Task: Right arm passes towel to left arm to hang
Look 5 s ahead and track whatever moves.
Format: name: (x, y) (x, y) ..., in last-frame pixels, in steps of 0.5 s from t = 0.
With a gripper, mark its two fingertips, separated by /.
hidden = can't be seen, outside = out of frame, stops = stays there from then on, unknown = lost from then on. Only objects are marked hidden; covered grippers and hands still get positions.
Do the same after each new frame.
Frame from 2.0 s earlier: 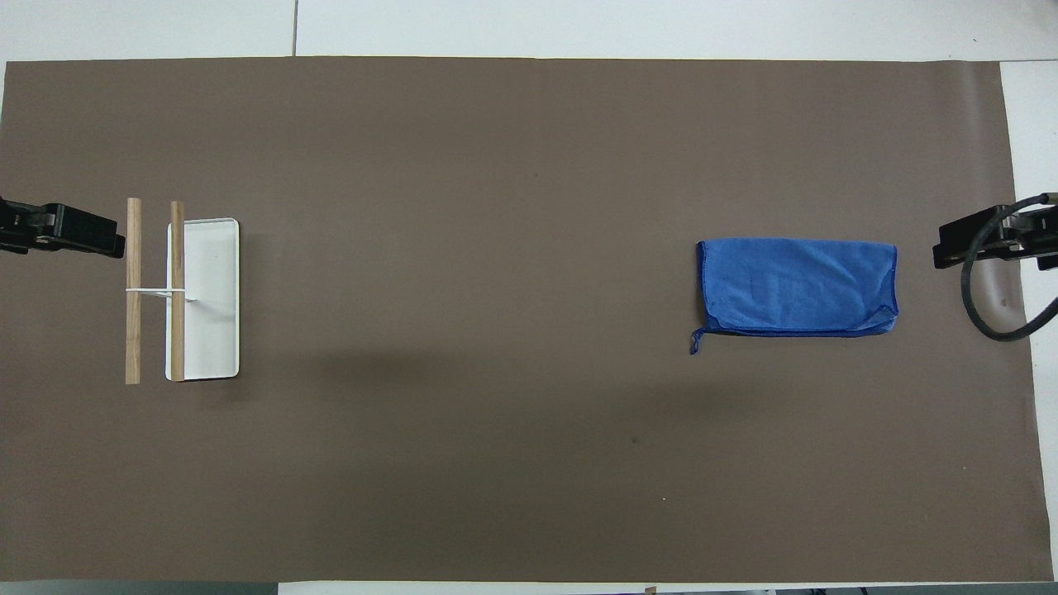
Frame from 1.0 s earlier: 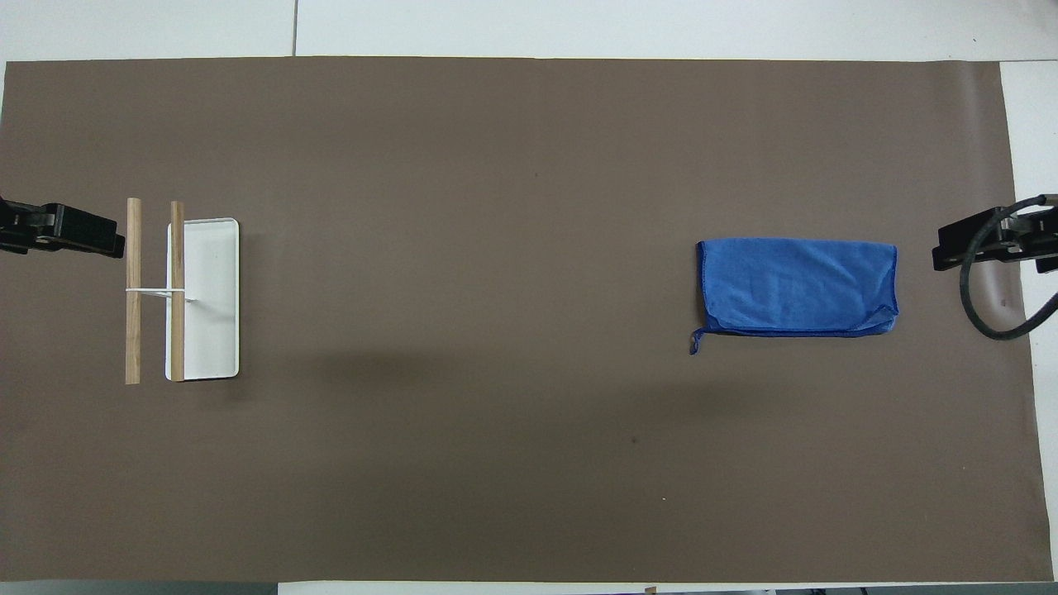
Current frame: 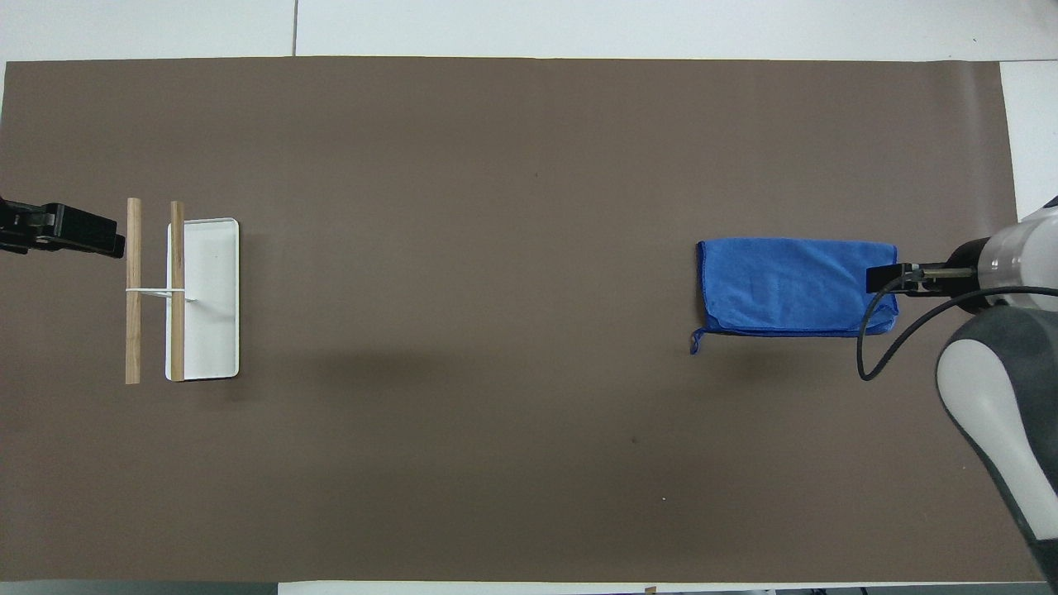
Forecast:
blue towel: (797, 288) (797, 288) (797, 288) (797, 288) (798, 285) (779, 268) (685, 233) (540, 204) (434, 188) (388, 188) (363, 201)
robot's left gripper: (119, 247)/(31, 245) (119, 247)/(31, 245) (119, 247)/(31, 245) (119, 247)/(31, 245) (119, 247)/(31, 245) (119, 247)/(31, 245) (119, 247)/(31, 245) (119, 247)/(31, 245) (120, 251)/(32, 248) (149, 257)/(64, 261) (269, 196)/(229, 263)
robot's right gripper: (952, 286)/(875, 284) (875, 273)/(813, 274) (856, 290)/(798, 292) (846, 294)/(799, 295) (829, 286)/(825, 286) (841, 257)/(837, 257) (739, 213)/(736, 211) (536, 187)/(533, 183) (449, 158)/(449, 153) (405, 161)/(405, 156) (379, 180)/(379, 175)

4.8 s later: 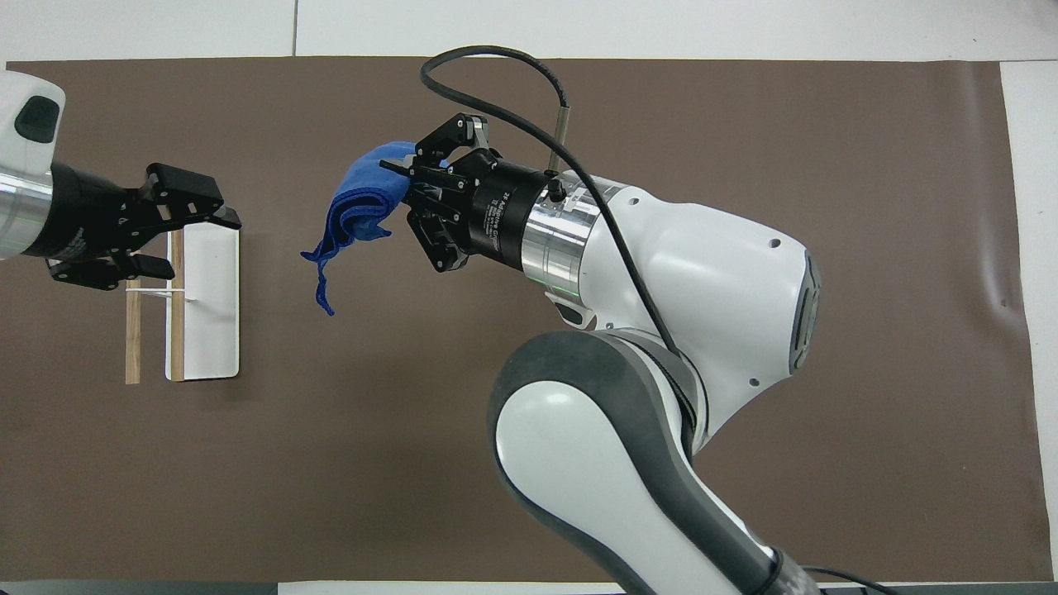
blue towel: (365, 198) (358, 206) (357, 207) (359, 208) (356, 207) (359, 216) (304, 241) (301, 241) (201, 244) (147, 259) (137, 267)
robot's left gripper: (236, 219)/(176, 267) (308, 194)/(289, 272) (321, 208)/(320, 288) (346, 208)/(349, 289) (341, 229)/(343, 240) (318, 221)/(319, 224) (270, 209)/(270, 212) (227, 206)/(226, 208) (128, 216)/(127, 218) (41, 245)/(41, 247) (23, 271)/(22, 273)
robot's right gripper: (385, 174)/(385, 169) (376, 183)/(376, 178) (376, 184)/(377, 179) (376, 184)/(377, 179) (377, 183)/(377, 178) (380, 187)/(379, 175) (529, 190)/(493, 135) (781, 194)/(716, 174) (942, 209)/(853, 204) (1041, 238)/(941, 233) (1013, 245)/(913, 245)

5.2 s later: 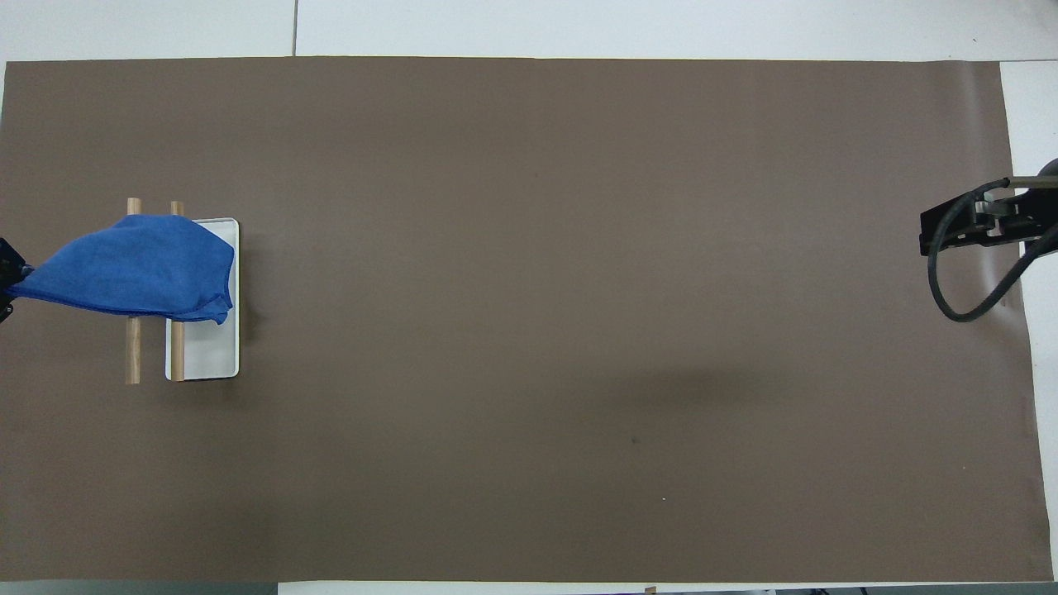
blue towel: (137, 268) (145, 269) (169, 269) stops
robot's left gripper: (38, 276)/(37, 278) (40, 249)/(29, 294) (13, 186)/outside (103, 184)/(36, 226) (124, 200)/(43, 227) (110, 241)/(22, 257) (112, 263)/(23, 273) stops
robot's right gripper: (1027, 247)/(927, 245) (1044, 251)/(944, 246) (1051, 253)/(951, 246) (1048, 249)/(948, 244) (1047, 267)/(946, 262) (1042, 281)/(942, 277) stops

